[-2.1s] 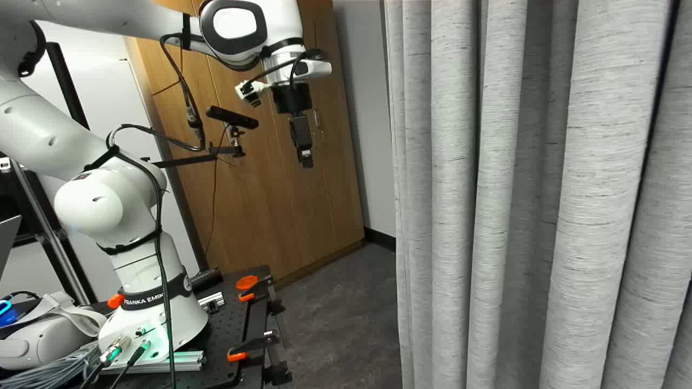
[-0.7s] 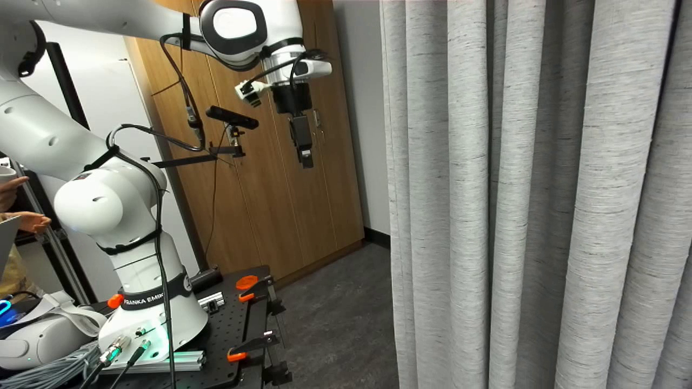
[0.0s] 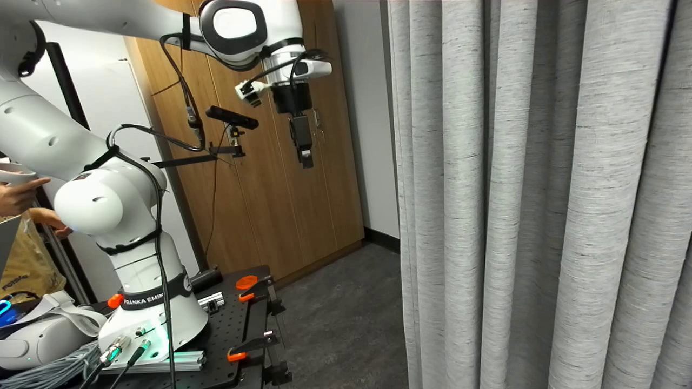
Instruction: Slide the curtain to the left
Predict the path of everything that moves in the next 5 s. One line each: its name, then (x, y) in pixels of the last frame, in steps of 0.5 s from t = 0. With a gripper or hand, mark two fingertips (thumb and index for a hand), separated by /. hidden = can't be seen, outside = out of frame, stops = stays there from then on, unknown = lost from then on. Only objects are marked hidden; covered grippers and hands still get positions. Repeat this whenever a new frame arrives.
human hand on the left: (22, 177)/(50, 179) (24, 171)/(46, 178) (32, 151)/(54, 155) (34, 131)/(56, 133) (41, 149)/(63, 151) (41, 165)/(64, 173) (39, 130)/(61, 133) (52, 155)/(75, 160) (65, 180)/(89, 187) (89, 195)/(113, 201) (73, 182)/(97, 187)
human hand on the right: (58, 233)/(71, 231) (55, 242)/(70, 236) (53, 243)/(68, 239) (53, 244)/(68, 240) (54, 244)/(70, 240) (56, 245)/(68, 245) (55, 244)/(68, 244) (57, 249)/(67, 252) (59, 253)/(65, 260) (61, 263)/(66, 269) (63, 266)/(71, 270)
gripper: (308, 167)/(304, 162) (310, 166)/(304, 162) (330, 158)/(321, 155) (354, 147)/(341, 147) (357, 149)/(344, 149) (357, 149)/(344, 150) (363, 140)/(349, 143) (372, 128)/(357, 134) stops

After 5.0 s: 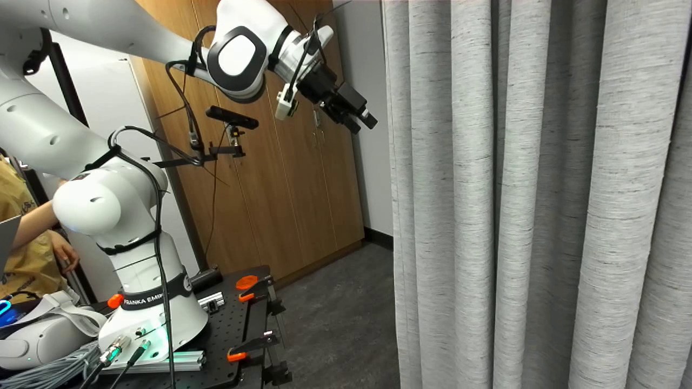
grey curtain: (542, 193) (544, 193) (544, 193) (542, 193) (542, 193) (545, 193) (549, 193) (547, 193) (525, 193) (515, 191) (511, 189)
human hand on the left: (73, 182)/(97, 187) (83, 134)/(104, 133) (84, 117)/(104, 114) (77, 110)/(98, 107) (69, 93)/(87, 87) (65, 89)/(84, 86) (71, 91)/(91, 92) (85, 102)/(103, 101) (103, 118)/(121, 116) (113, 142)/(131, 141) (119, 168)/(138, 169)
human hand on the right: (63, 266)/(71, 270) (67, 258)/(74, 267) (68, 255)/(75, 266) stops
gripper: (374, 124)/(359, 131) (378, 71)/(363, 87) (388, 27)/(371, 49) (405, 10)/(386, 37) (409, 7)/(390, 34) outside/(402, 18) outside/(414, 11) (413, 10)/(413, 11) (355, 29)/(355, 30) (328, 47)/(328, 48) (322, 46)/(321, 47)

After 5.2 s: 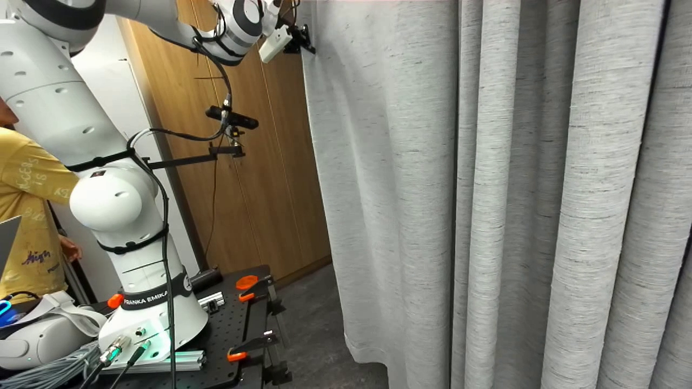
human hand on the left: (121, 178)/(141, 180) (123, 181)/(142, 183) (124, 183)/(144, 185) (123, 178)/(142, 180) (121, 172)/(141, 174) (115, 164)/(135, 166) (108, 150)/(127, 151) (102, 137)/(122, 136) (85, 130)/(106, 128) (52, 130)/(72, 132) (19, 149)/(39, 153)
human hand on the right: (67, 252)/(71, 261) (68, 252)/(72, 262) (69, 253)/(74, 263) (70, 253)/(75, 263) (71, 253)/(76, 263) (71, 253)/(78, 262) (71, 253)/(79, 261) (70, 253)/(77, 263) (67, 255)/(74, 265) (61, 256)/(68, 267) (52, 168)/(63, 162)
gripper: (314, 50)/(314, 51) (285, 55)/(284, 56) (279, 54)/(278, 54) (279, 54)/(279, 54) (294, 55)/(294, 56) (315, 56)/(314, 57) (332, 55)/(331, 56) (340, 54)/(339, 55) (344, 84)/(329, 90) (353, 64)/(329, 77) (340, 32)/(318, 51)

